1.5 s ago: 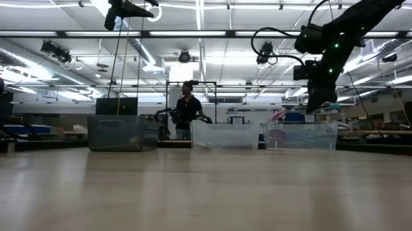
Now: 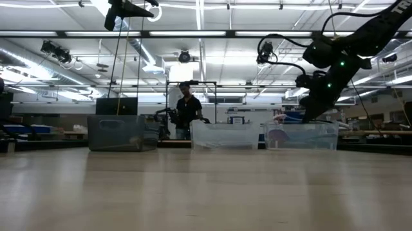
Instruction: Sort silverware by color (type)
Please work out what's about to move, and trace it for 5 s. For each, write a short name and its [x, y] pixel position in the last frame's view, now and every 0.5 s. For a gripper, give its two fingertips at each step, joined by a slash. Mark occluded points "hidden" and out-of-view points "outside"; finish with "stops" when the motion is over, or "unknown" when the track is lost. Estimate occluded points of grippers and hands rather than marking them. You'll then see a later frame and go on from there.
pink utensil: [276, 124] [277, 130] [278, 135] [279, 140] stops
robot's left gripper: [154, 16]/[159, 5] [154, 16]/[159, 5] [155, 15]/[159, 5] [150, 28]/[152, 20] [131, 53]/[132, 51] [119, 70]/[119, 70] [115, 78]/[115, 77] [115, 80]/[115, 80] [113, 83]/[114, 81] [109, 94]/[110, 93] [110, 91]/[111, 90]
robot's right gripper: [304, 122]/[305, 122] [306, 127]/[307, 127] [293, 113]/[298, 112] [279, 74]/[281, 80] [289, 50]/[289, 59] [305, 44]/[305, 50] [317, 44]/[316, 49] [318, 51]/[318, 52] [320, 45]/[320, 46] [317, 60]/[316, 60] [317, 60]/[316, 60]

